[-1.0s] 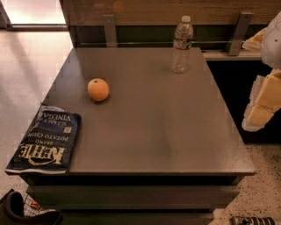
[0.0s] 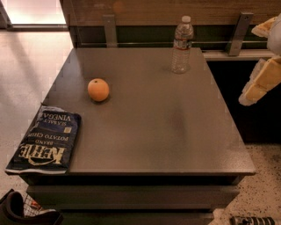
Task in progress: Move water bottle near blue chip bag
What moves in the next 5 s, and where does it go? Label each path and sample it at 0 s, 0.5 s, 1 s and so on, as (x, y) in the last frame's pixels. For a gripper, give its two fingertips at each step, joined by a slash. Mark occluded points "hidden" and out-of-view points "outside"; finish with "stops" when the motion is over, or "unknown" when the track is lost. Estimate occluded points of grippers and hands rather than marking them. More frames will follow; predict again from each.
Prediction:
robot gripper: (244, 101)/(253, 31) (231, 80)/(254, 20) (211, 64)/(239, 20) (197, 59)/(223, 25) (194, 58)/(221, 27) (183, 53)/(210, 30) (177, 51)/(203, 32) (172, 50)/(194, 34) (172, 44)/(180, 37) (171, 44)/(178, 37) (168, 45)/(175, 38)

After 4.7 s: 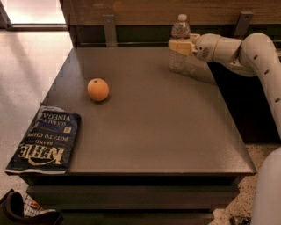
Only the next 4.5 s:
clear plastic water bottle: (179, 45) (176, 45) (174, 46) (170, 48) (162, 58) (144, 80) (124, 100) (101, 113) (94, 117) (94, 117)
robot gripper: (170, 44)/(177, 37) (167, 46)/(174, 38) (163, 47)/(171, 38) (159, 50)/(167, 40) (150, 61)/(157, 47) (130, 83)/(138, 69) (110, 103)/(118, 87) (85, 118)/(95, 101) (77, 122)/(87, 105) (78, 122)/(87, 105)

